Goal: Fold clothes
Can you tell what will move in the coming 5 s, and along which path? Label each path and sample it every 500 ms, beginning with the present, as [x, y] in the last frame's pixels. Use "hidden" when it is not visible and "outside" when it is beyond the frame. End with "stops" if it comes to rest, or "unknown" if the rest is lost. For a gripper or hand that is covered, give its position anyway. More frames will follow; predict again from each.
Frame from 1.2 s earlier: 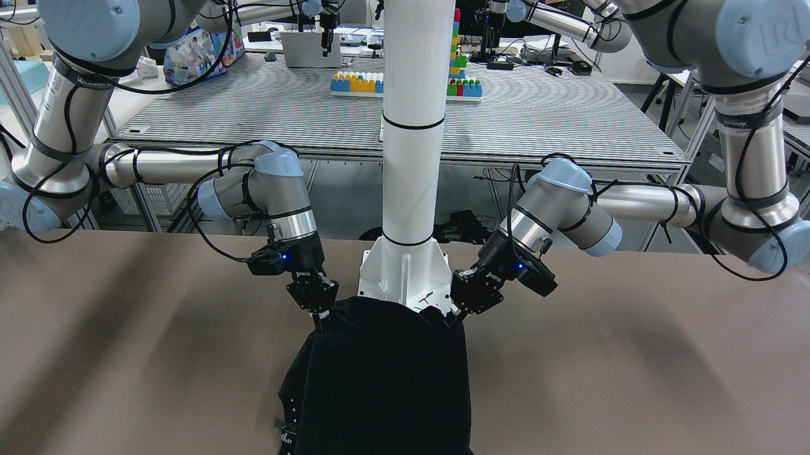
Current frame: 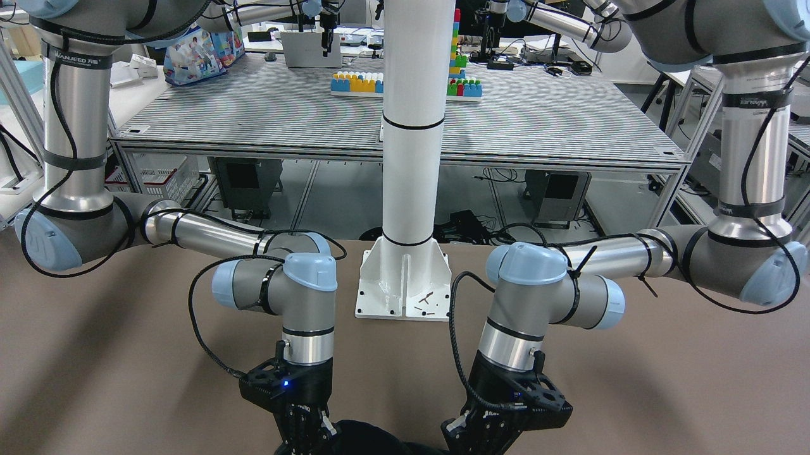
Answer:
black T-shirt: [367, 444] hidden hidden hidden hidden hidden hidden hidden [296, 451] stops

